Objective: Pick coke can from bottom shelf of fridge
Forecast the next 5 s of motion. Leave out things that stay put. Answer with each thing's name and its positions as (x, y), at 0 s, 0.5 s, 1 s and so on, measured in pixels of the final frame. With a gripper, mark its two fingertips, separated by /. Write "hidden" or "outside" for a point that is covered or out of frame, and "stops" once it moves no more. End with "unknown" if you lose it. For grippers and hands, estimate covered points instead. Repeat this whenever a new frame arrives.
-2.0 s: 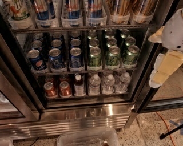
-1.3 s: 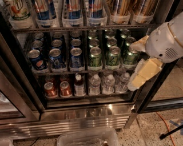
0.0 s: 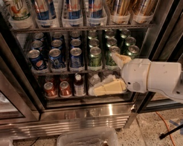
robot gripper with yellow fingers: (90, 92)/(112, 53) (87, 92)/(111, 56) (83, 90)/(112, 60) (78, 89)/(109, 65) (72, 88)/(104, 63) (71, 87)/(103, 63) (74, 93)/(105, 68) (79, 99)/(109, 75) (79, 100)/(108, 78) (77, 103)/(104, 82) (70, 113)/(99, 94)

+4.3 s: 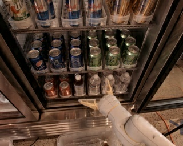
robot gripper with yellow fingers: (79, 100)/(106, 78) (73, 109)/(101, 89) (67, 116)/(96, 97) (64, 118)/(92, 99) (61, 111)/(90, 96) (58, 111)/(86, 96) (56, 112)/(83, 97) (59, 108)/(79, 97) (63, 104)/(75, 98) (62, 105)/(76, 98) (61, 106)/(77, 98)

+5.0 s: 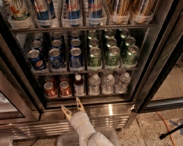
robot gripper with yellow fingers: (61, 106)/(77, 98) (61, 104)/(78, 95) (61, 101)/(79, 92) (60, 99)/(76, 90) (58, 97)/(74, 88) (57, 96)/(72, 87) (57, 94)/(71, 85) (56, 92)/(71, 84) (56, 90)/(70, 83) (57, 90)/(70, 83) (58, 89)/(70, 83)

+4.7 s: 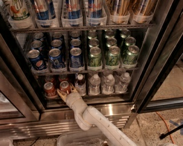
red coke can: (65, 88) (65, 88) (65, 88) (65, 88) (63, 88) (60, 88) (58, 88) (59, 90) (61, 94) (65, 100) (70, 105)
red coke can: (64, 80) (63, 79) (63, 80) (64, 80) (64, 82) (64, 83) (65, 85) (65, 88) stops
robot gripper with yellow fingers: (57, 89)/(70, 83) (58, 89)/(70, 83) (58, 89)/(69, 83) (57, 89)/(69, 83) (55, 90)/(67, 82) (53, 92)/(65, 82) (51, 93)/(62, 81) (51, 96)/(63, 83) (54, 101)/(65, 87) (58, 108)/(69, 92) (63, 113)/(74, 97)

